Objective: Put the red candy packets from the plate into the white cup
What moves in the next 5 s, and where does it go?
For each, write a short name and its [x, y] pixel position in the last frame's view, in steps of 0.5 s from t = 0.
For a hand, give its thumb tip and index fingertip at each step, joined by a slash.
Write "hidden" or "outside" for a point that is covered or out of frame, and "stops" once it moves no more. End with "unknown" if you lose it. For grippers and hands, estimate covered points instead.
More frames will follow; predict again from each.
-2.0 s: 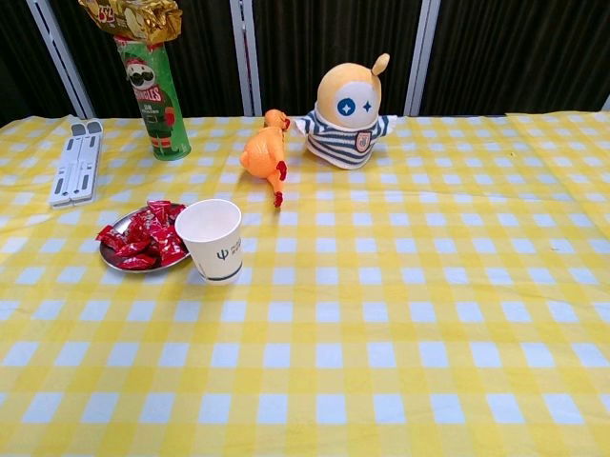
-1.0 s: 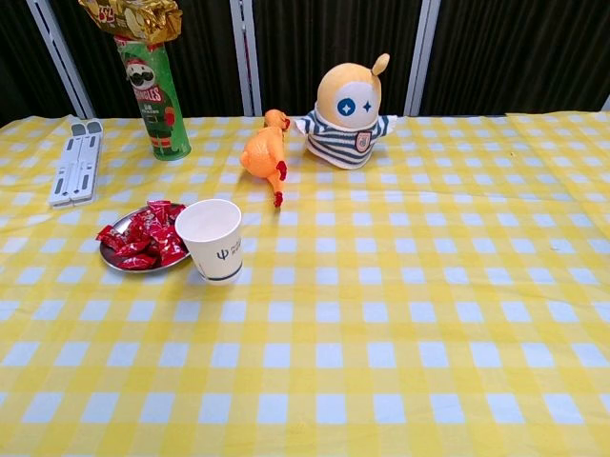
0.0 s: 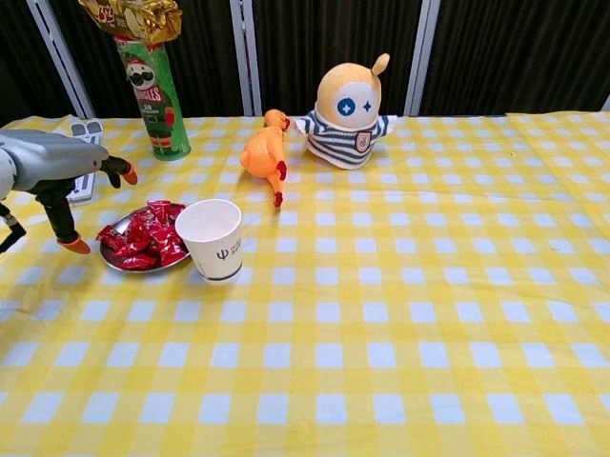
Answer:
red candy packet: [171, 250] [171, 250] [164, 265] [166, 286] stops
red candy packet: [152, 227] [152, 227] [152, 229] [155, 230] [150, 216] [153, 185] [192, 171] [220, 197] hidden hidden hidden
red candy packet: [136, 229] [136, 229] [133, 231] [134, 228] [129, 213] [128, 181] [164, 167] [193, 191] hidden hidden hidden
left robot hand: [89, 251]/[134, 182] [116, 256]/[155, 199] [129, 262]/[160, 216] [139, 248]/[153, 221] [135, 226]/[143, 209] [136, 193]/[143, 177] [173, 180]/[180, 163] [200, 205]/[210, 188] [199, 221]/[217, 196] [171, 213]/[199, 174] [126, 222]/[162, 168]

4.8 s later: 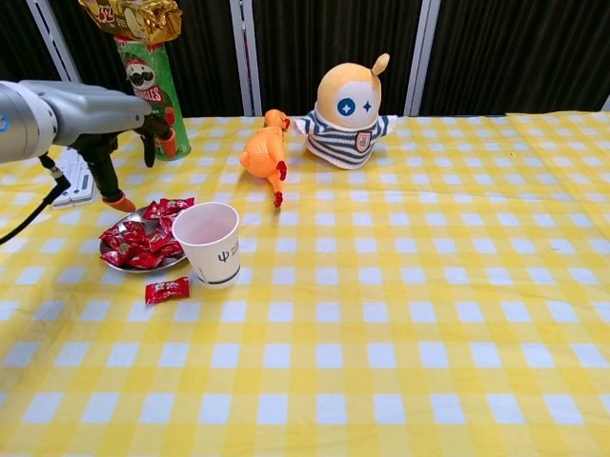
red candy packet: [160, 236] [160, 236] [160, 236] [160, 236] [160, 238] [159, 238] [159, 237] [161, 236] [156, 228] [156, 199] [194, 181]
red candy packet: [176, 206] [176, 206] [175, 208] [173, 210] [176, 212] [169, 219] [165, 224] [162, 226] stops
left robot hand: [133, 209]/[171, 155] [114, 241]/[150, 187] [136, 245]/[167, 196] [151, 248]/[179, 204] [147, 252]/[178, 209] [151, 252]/[172, 220] [152, 248]/[165, 227] [154, 247]/[158, 230] [149, 238]/[150, 222] [152, 206]/[148, 192] [188, 188]/[184, 172]

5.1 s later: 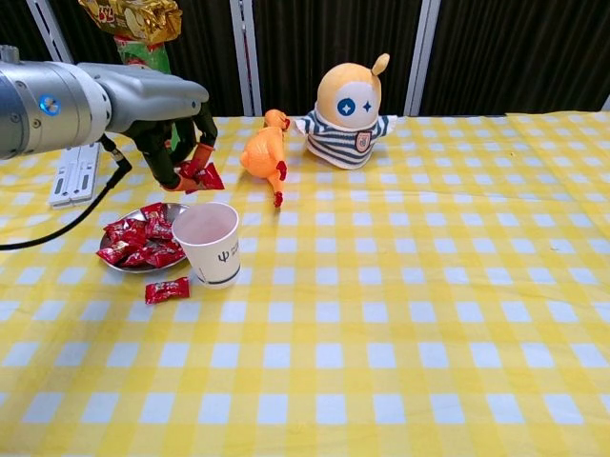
red candy packet: [204, 178] [219, 213] [206, 243] stops
red candy packet: [128, 231] [128, 231] [128, 231] [128, 231] [128, 231] [128, 231] [130, 232] [133, 234] [134, 240] [130, 245] [122, 240]
left robot hand: [197, 185]/[193, 169] [211, 220]/[212, 203] [208, 223]/[222, 201] [168, 209]/[190, 175] [123, 229]/[150, 186] [115, 242]/[141, 200] [127, 250]/[154, 210] [133, 254]/[158, 217] [138, 261]/[158, 229] [138, 259]/[151, 237] [134, 248]/[140, 233]

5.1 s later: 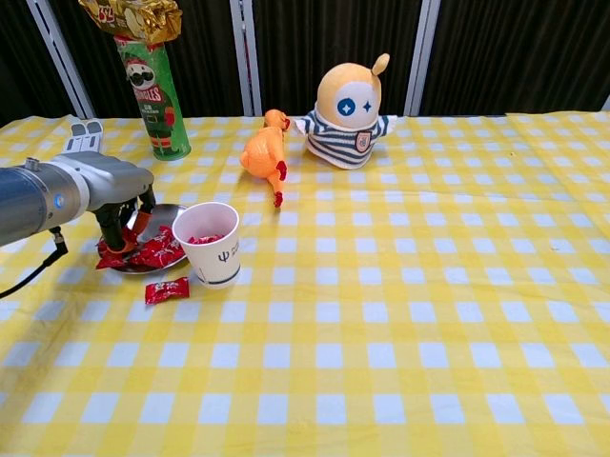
red candy packet: [120, 239] [110, 214] [124, 173] [175, 183] [198, 208] [200, 218] [201, 232] stops
left robot hand: [133, 246]/[137, 231] [125, 218]/[128, 208] [139, 177]/[142, 166] [190, 190]/[195, 176] [213, 216]/[218, 202] [214, 225]/[221, 210] [215, 230]/[230, 207] [204, 216]/[223, 187] [156, 208]/[178, 173] [147, 241]/[169, 206] [144, 255]/[164, 221]

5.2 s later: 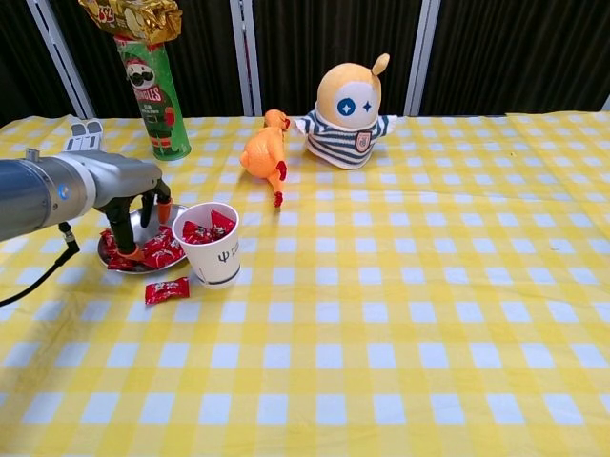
red candy packet: [159, 241] [159, 241] [159, 242] [160, 241] [156, 229] [153, 189] [194, 162] [213, 190] [215, 205] [216, 216] [217, 226]
left robot hand: [144, 256]/[163, 222] [148, 259]/[167, 226] [147, 263]/[167, 228] [153, 258]/[169, 231] [154, 246]/[164, 229] [154, 206]/[161, 190] [194, 182]/[202, 164] [211, 212]/[221, 193] [210, 221]/[220, 201] [202, 220]/[212, 201] [186, 215]/[205, 189]

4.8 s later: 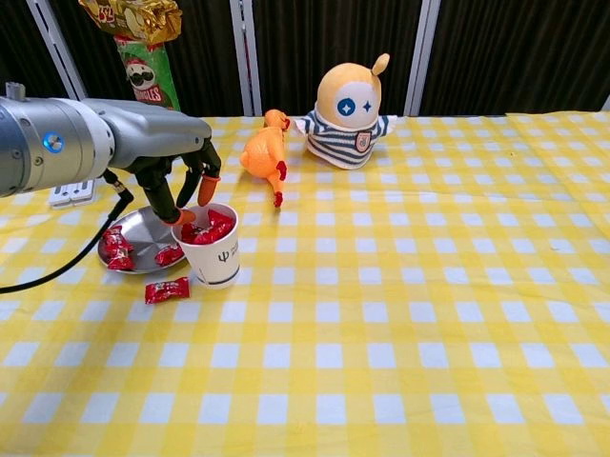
red candy packet: [167, 290] [167, 290] [167, 290] [167, 290] [167, 290] [167, 290] [166, 288] [162, 281] [166, 208] [189, 205] [204, 225]
left robot hand: [194, 217]/[203, 204] [174, 212]/[207, 167] [116, 260]/[147, 217] [131, 292]/[156, 255] [148, 302]/[165, 270] [155, 302]/[169, 276] [162, 297]/[173, 276] [160, 288]/[169, 270] [162, 215]/[171, 198] [184, 211]/[195, 196] [201, 220]/[215, 192]

